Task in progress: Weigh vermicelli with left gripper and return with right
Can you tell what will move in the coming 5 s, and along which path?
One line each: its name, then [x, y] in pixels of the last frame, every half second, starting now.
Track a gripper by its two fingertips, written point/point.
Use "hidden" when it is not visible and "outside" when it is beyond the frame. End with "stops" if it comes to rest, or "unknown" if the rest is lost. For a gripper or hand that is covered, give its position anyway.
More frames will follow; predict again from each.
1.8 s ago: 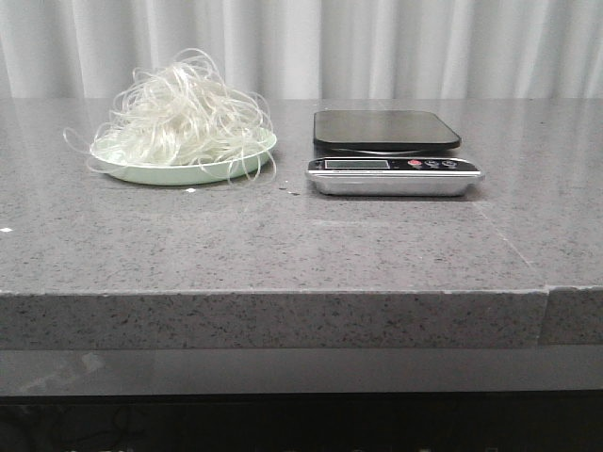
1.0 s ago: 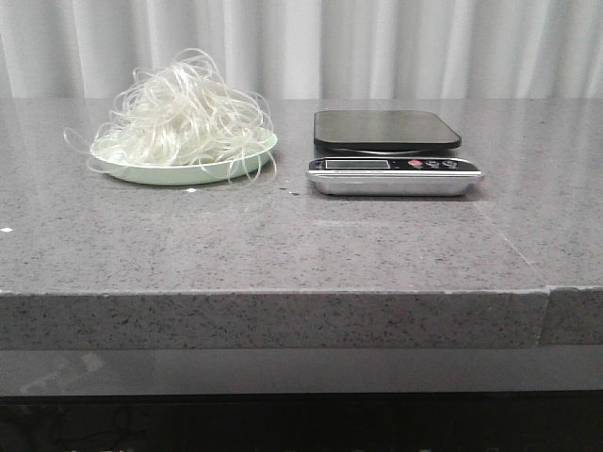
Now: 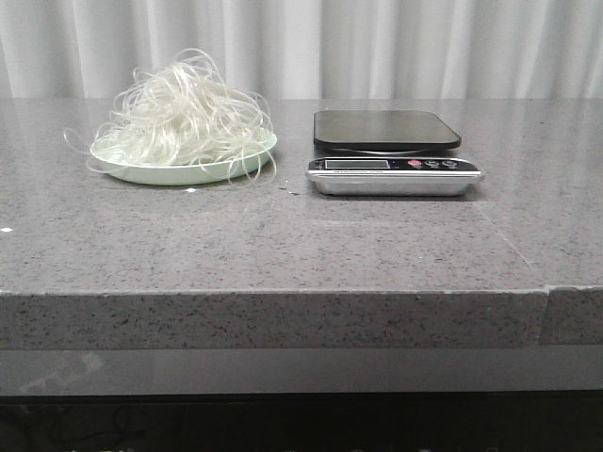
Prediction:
white vermicelli bundle: [184, 121] [184, 121] [184, 121] [184, 121] [184, 121] [182, 120] [180, 119] [205, 74] [306, 25] [389, 61] [386, 89]
left gripper: outside outside outside outside [130, 69]/[195, 80] [144, 76]/[193, 86] [160, 84]/[191, 92] [170, 89]/[190, 96] outside outside [360, 36]/[411, 48]

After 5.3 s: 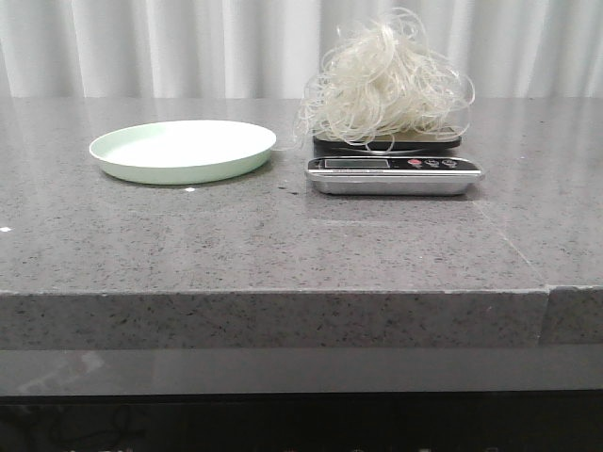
white vermicelli bundle: [386, 88] [386, 88] [386, 88] [386, 88] [385, 92] [385, 95] [384, 99] [382, 92] [280, 8] [241, 46] [206, 90]
right gripper: outside outside outside outside outside [351, 66]/[404, 64] [372, 69]/[398, 68] [370, 53]/[392, 53] outside outside outside

